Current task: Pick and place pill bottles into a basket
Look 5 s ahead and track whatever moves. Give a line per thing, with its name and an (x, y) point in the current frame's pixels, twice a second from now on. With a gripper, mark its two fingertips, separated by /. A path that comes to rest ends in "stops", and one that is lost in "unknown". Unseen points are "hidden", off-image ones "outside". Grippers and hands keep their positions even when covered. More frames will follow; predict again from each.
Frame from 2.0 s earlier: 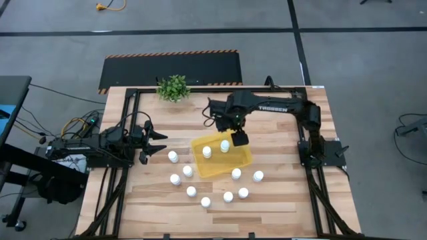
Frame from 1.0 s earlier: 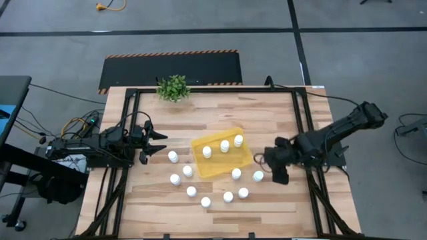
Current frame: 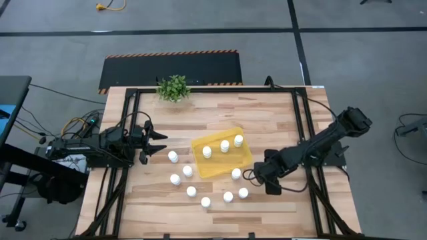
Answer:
white pill bottle: hidden hidden hidden hidden hidden hidden (249, 154) (239, 147) (235, 154) stops
robot's right gripper: (266, 182)/(266, 171) (263, 180)/(262, 169) (260, 182)/(258, 171) (260, 181)/(258, 172) (258, 180)/(257, 173) (259, 175)/(257, 168) (252, 155)/(251, 148) (242, 151)/(241, 145) (236, 159)/(234, 153) stops

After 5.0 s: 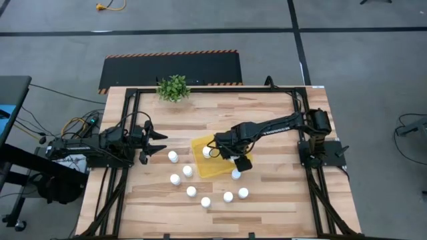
robot's right gripper: (237, 162)/(233, 152) (244, 155)/(240, 144) (266, 164)/(262, 151) (264, 186)/(262, 173) (261, 195)/(259, 183) (255, 198)/(254, 186) (249, 198)/(248, 186) (245, 199)/(243, 187) (243, 200)/(241, 188) (243, 199)/(242, 190) (245, 197)/(244, 189)

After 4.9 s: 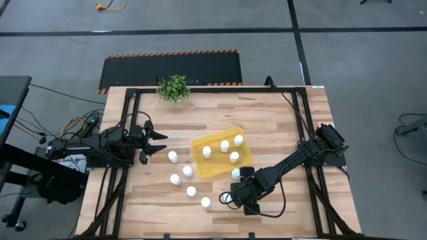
white pill bottle: hidden hidden hidden hidden (224, 126) (215, 136) (211, 139) (212, 141) (214, 143) (215, 146) (216, 146)
robot's right gripper: (244, 198)/(243, 189) (248, 196)/(246, 186) (242, 170)/(240, 161) (233, 130)/(232, 122) (224, 129)/(223, 122) (215, 142)/(213, 135) (213, 145)/(211, 138) (216, 147)/(214, 141) (216, 150)/(214, 143) stops

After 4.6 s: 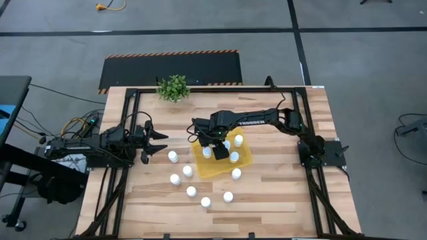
robot's right gripper: (216, 151)/(213, 142) (216, 151)/(214, 143) (216, 150)/(213, 142) (218, 147)/(214, 138) (224, 140)/(223, 131) (237, 168)/(235, 159) (245, 196)/(244, 186) (271, 171)/(273, 163) (253, 170)/(257, 166) (237, 175)/(245, 169) (234, 176)/(244, 170)

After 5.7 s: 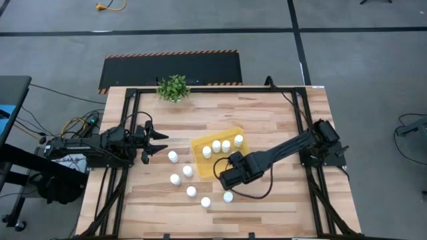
robot's right gripper: (232, 178)/(242, 173) (233, 180)/(243, 175) (230, 177)/(240, 172) (230, 176)/(240, 171) (232, 175)/(238, 172) (235, 180)/(241, 177) (237, 163)/(243, 159) (237, 152)/(242, 145) (247, 151)/(251, 144) (250, 151)/(252, 143) (247, 156)/(247, 148)

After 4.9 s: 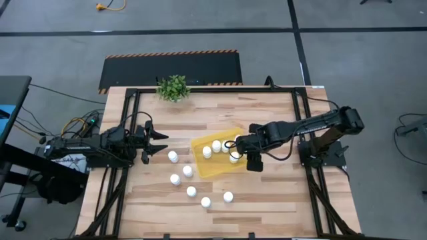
robot's right gripper: (248, 155)/(249, 147) (246, 157)/(246, 150) (244, 159)/(243, 151) (244, 159)/(243, 152) (243, 161)/(241, 151) (241, 160)/(239, 150) (235, 154)/(234, 143) (236, 170)/(235, 158) (230, 187)/(233, 176) (242, 199)/(243, 187) (248, 195)/(250, 184)

